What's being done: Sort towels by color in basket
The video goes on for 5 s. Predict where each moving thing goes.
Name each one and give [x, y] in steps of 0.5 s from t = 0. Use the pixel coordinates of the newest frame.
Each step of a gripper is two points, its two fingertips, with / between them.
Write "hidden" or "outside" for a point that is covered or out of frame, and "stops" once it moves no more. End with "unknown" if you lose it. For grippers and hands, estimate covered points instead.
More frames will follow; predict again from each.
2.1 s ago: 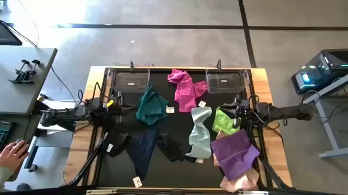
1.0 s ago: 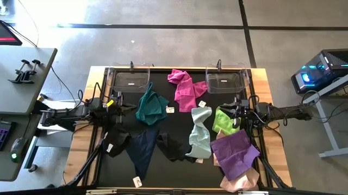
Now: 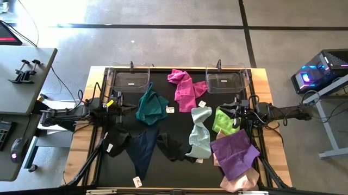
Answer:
teal towel: [151, 107] [151, 107] [151, 107] [151, 107] [151, 107] [152, 107] [153, 107] [162, 100] [158, 91] [143, 86] [128, 80]
robot's left gripper: [137, 107]/[137, 107] [129, 99]/[129, 99] [134, 90]/[134, 90] [150, 99]/[150, 99] [150, 113]/[151, 118] [156, 109]/[159, 116] [158, 111]/[160, 114] [168, 108]/[168, 108] [151, 61]/[151, 61] [127, 63]/[127, 63] [126, 74]/[126, 74]

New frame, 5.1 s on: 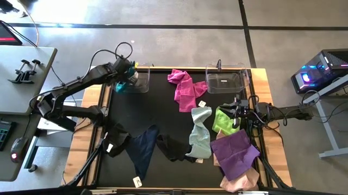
teal towel: [125, 79] [130, 79] [135, 80] stops
robot's left gripper: [126, 73]/[126, 73] [126, 67]/[130, 70] [136, 61]/[140, 64] [143, 68]/[146, 72] [144, 71]/[147, 74] [142, 77]/[145, 79] [133, 85]/[135, 87] [134, 82]/[135, 82] [134, 77]/[135, 77] [136, 93]/[137, 93] [127, 89]/[127, 89]
robot's right gripper: [220, 108]/[220, 106] [220, 108]/[220, 106] [220, 108]/[220, 106] [222, 105]/[222, 103] [247, 84]/[245, 84] [224, 88]/[224, 87] [216, 70]/[218, 70] [214, 72]/[215, 71] [216, 87]/[217, 86] [220, 93]/[222, 93] [220, 95]/[221, 94]

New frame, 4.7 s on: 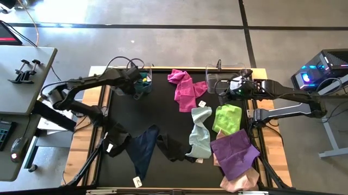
lime green towel: [227, 120] [227, 120] [227, 120] [227, 118] [225, 112] [224, 106] [221, 96] [215, 73] [219, 63] [224, 62] [229, 65]
robot's left gripper: [132, 92]/[132, 93] [125, 88]/[125, 88] [137, 71]/[137, 71] [143, 70]/[143, 70] [143, 70]/[143, 70] [143, 70]/[143, 70] [143, 70]/[143, 70] [143, 70]/[143, 70] [145, 68]/[145, 68] stops
robot's right gripper: [220, 94]/[222, 93] [221, 99]/[223, 99] [225, 116]/[233, 114] [224, 120]/[229, 118] [226, 114]/[226, 114] [225, 106]/[225, 106] [223, 90]/[224, 90] [220, 70]/[220, 70] [223, 61]/[224, 60] [228, 61]/[228, 61] [234, 63]/[234, 63]

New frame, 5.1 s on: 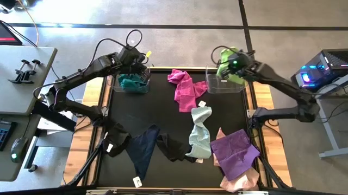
lime green towel: [231, 66] [224, 77] [221, 78] stops
robot's left gripper: [146, 67]/[146, 67] [148, 65]/[148, 65] [148, 65]/[148, 65] [150, 67]/[150, 67] [153, 71]/[153, 71] [153, 71]/[153, 71] [153, 72]/[153, 72] [157, 81]/[157, 81] [157, 102]/[157, 102] [122, 129]/[124, 130] [117, 135]/[123, 139]
robot's right gripper: [230, 64]/[231, 64] [222, 77]/[225, 75] [224, 79]/[228, 77] [225, 78]/[230, 77] [219, 81]/[223, 80] [226, 81]/[228, 81] [221, 81]/[226, 80] [205, 90]/[210, 88] [197, 98]/[201, 94] stops

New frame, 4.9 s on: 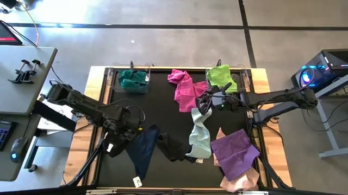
black towel with white tag: [116, 140] [116, 138] [121, 125] [127, 99] [130, 87] [133, 75] stops
robot's left gripper: [118, 135]/[124, 139] [119, 134]/[122, 137] [128, 122]/[128, 122] [139, 71]/[139, 71] [135, 55]/[135, 55] [135, 73]/[135, 73] [133, 81]/[136, 83] [131, 71]/[136, 73] [134, 84]/[137, 86] [134, 67]/[138, 69] [155, 81]/[158, 84]

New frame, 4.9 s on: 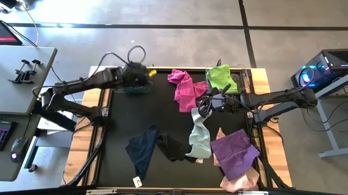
light blue towel: [200, 133] [200, 133] [200, 133] [200, 133] [200, 133] [200, 133] [200, 133] [199, 133] [199, 131] [218, 79] [232, 73]
robot's left gripper: [150, 77]/[153, 79] [164, 100]/[167, 103] [164, 109]/[167, 112] [165, 111]/[167, 115] [164, 114]/[166, 118] [157, 103]/[159, 107] [155, 101]/[158, 104] stops
robot's right gripper: [197, 102]/[202, 98] [197, 102]/[202, 98] [197, 105]/[202, 101] [205, 110]/[210, 106] [206, 124]/[211, 121] [205, 126]/[209, 121] [203, 130]/[206, 123] [198, 129]/[201, 126] [198, 114]/[198, 114] [225, 69]/[225, 69] [235, 58]/[235, 58]

